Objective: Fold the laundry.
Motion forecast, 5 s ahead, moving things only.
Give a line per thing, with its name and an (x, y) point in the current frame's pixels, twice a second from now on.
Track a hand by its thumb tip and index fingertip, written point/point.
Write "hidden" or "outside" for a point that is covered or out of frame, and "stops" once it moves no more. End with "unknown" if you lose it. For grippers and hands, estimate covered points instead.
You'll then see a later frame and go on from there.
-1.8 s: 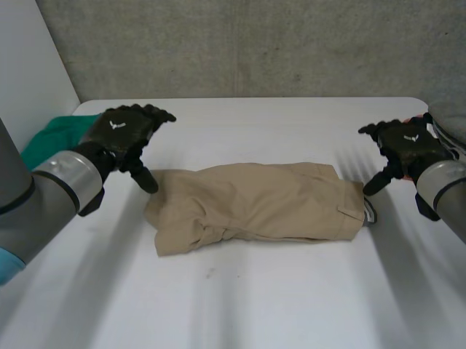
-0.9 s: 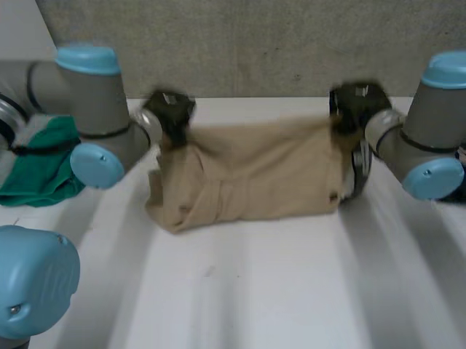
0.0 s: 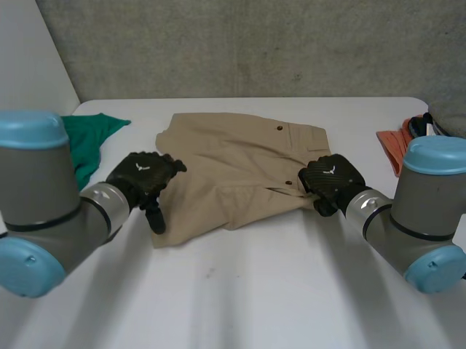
khaki shorts: (237, 170) (222, 172) (221, 182) (195, 157) (204, 170) (215, 192) (207, 195) stops
left robot hand: (159, 230)/(184, 169) (177, 204)/(207, 153) (161, 189)/(180, 158) outside (168, 107)/(172, 93) (146, 108)/(153, 72) (121, 151)/(137, 83) (140, 311)/(174, 242) (152, 299)/(174, 261) (154, 296)/(177, 257) (157, 305)/(184, 249)
right robot hand: (318, 207)/(307, 191) (303, 147)/(282, 119) (321, 161)/(305, 143) outside (307, 119)/(301, 96) (316, 126)/(304, 85) (324, 150)/(305, 95) (310, 206)/(293, 186) (311, 189)/(302, 174) (313, 206)/(298, 183) (312, 217)/(290, 188)

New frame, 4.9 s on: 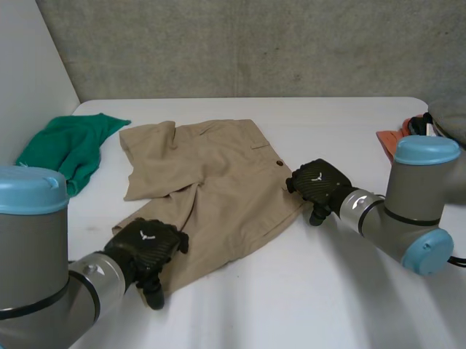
khaki shorts: (207, 195) (204, 195) (203, 193) (216, 207) (238, 227) (248, 214) (251, 220) (250, 152) (252, 82) (251, 130) (259, 94)
left robot hand: (157, 305)/(184, 250) (158, 306)/(185, 247) (152, 287)/(174, 240) (131, 250)/(149, 226) (125, 256)/(144, 230) (150, 297)/(169, 262) (138, 292)/(159, 262) (124, 284)/(151, 258) outside (157, 138)/(163, 125) outside
right robot hand: (314, 222)/(291, 190) (302, 199)/(288, 180) (302, 177)/(295, 166) (325, 189)/(316, 178) (344, 217)/(331, 204) (336, 190)/(329, 178) (366, 259)/(341, 240) (362, 270)/(331, 247) outside (339, 160)/(329, 140) outside

